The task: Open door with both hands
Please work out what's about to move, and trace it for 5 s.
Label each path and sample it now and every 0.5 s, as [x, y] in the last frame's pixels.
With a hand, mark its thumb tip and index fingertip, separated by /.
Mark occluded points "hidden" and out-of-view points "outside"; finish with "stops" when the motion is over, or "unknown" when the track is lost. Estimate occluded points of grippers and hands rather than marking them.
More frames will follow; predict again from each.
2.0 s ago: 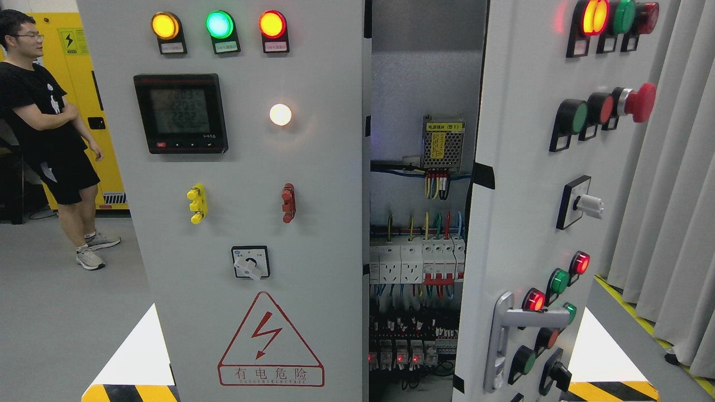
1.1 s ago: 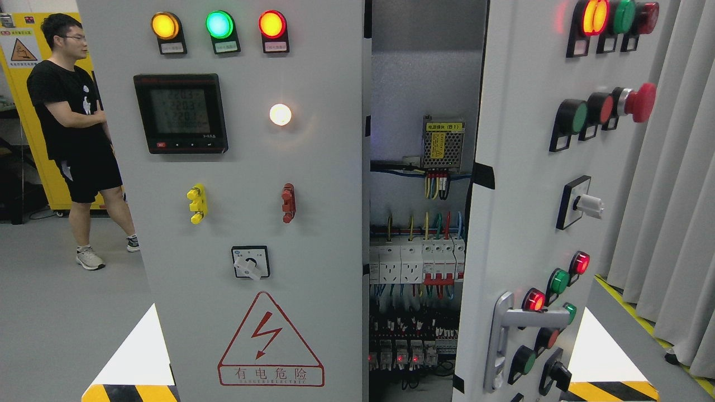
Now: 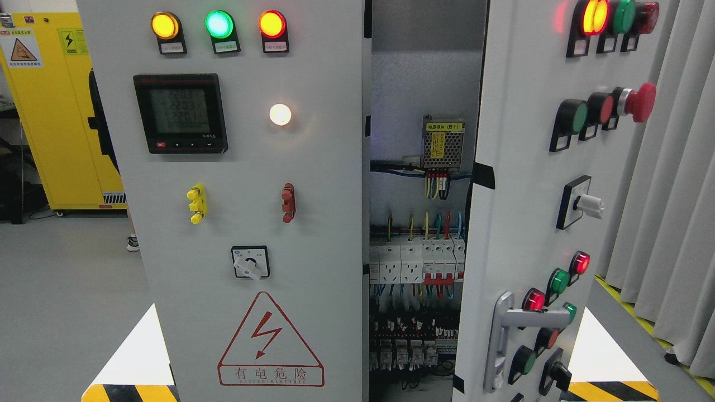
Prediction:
left robot hand: outside outside outside outside outside outside outside [318, 285]/[398, 249] [329, 243]/[414, 209] [363, 219]/[445, 194] [417, 196]/[488, 179]

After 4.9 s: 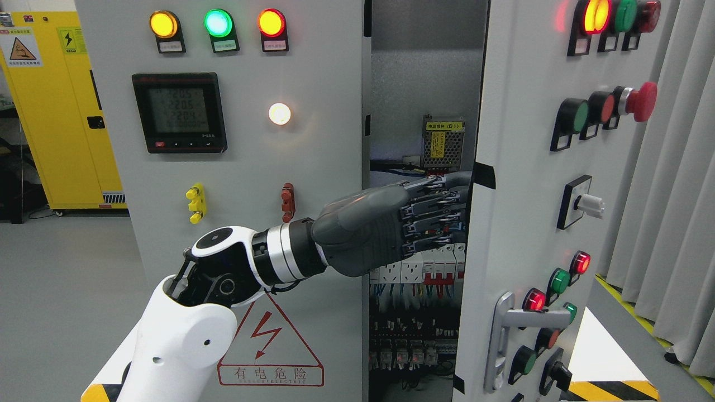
grey cabinet door with buttons and handle: [547, 195] [549, 195] [601, 195] [629, 200] [646, 204] [652, 209] [657, 212] stops
left robot hand: [407, 195]/[479, 178] [460, 197]/[527, 183] [514, 195]/[580, 187] [563, 197]/[625, 192] [607, 198]/[668, 193] [652, 201]/[710, 197] [704, 209]/[714, 201] [714, 214]/[714, 203] [714, 219]/[714, 208] [677, 210]/[714, 207] [531, 282]/[563, 258]

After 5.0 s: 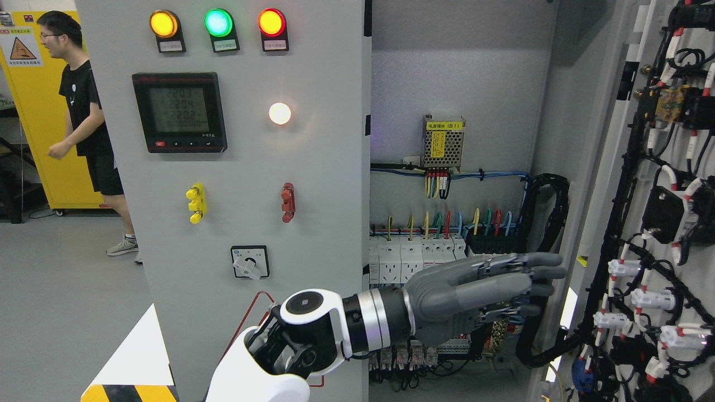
left robot hand: [530, 283]/[561, 259] [435, 389]/[456, 364] outside outside outside outside outside outside outside outside outside

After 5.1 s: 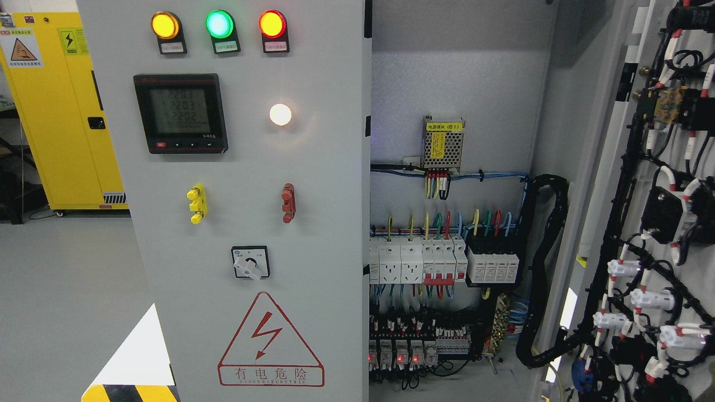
right robot hand: outside [416, 401]/[423, 354] [403, 360]/[415, 298] [383, 286]/[397, 231] [372, 249]/[387, 206] [374, 236]/[386, 198] [371, 227]/[377, 191] [372, 220]/[366, 184] [374, 217]/[358, 184] [374, 214]/[355, 184] [373, 213]/[351, 184]

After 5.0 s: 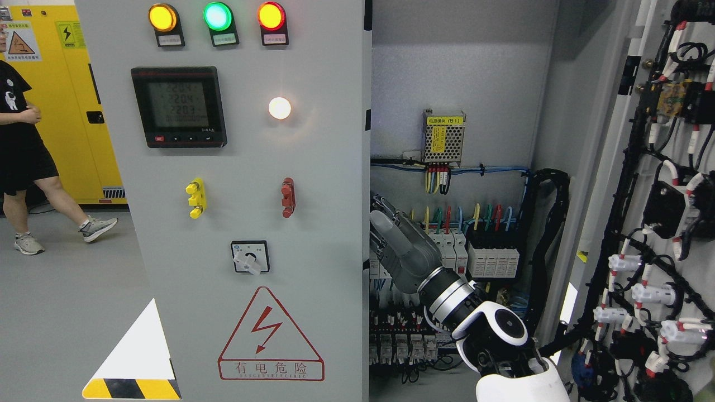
grey cabinet door with meter and warning sign: [244, 192] [239, 193] [215, 196] [140, 207] [65, 218] [60, 218] [60, 218] [60, 218] [59, 218] [56, 218] [51, 218]
right robot hand: [373, 213]/[351, 184] [374, 213]/[349, 183] [373, 216]/[343, 187] [359, 245]/[319, 214] [345, 275]/[295, 240] [274, 361]/[225, 318] [215, 401]/[166, 375] [163, 401]/[117, 400] outside outside outside

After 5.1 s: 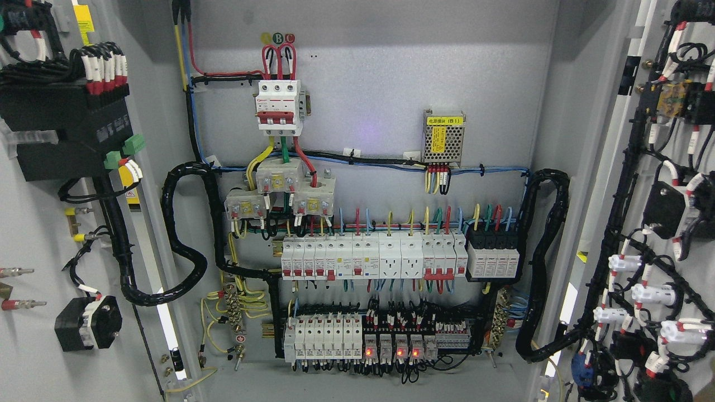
right robot hand: outside outside outside [218, 401]/[174, 395] outside outside outside outside [546, 401]/[548, 385] [573, 401]/[572, 376] [585, 383]/[591, 372]

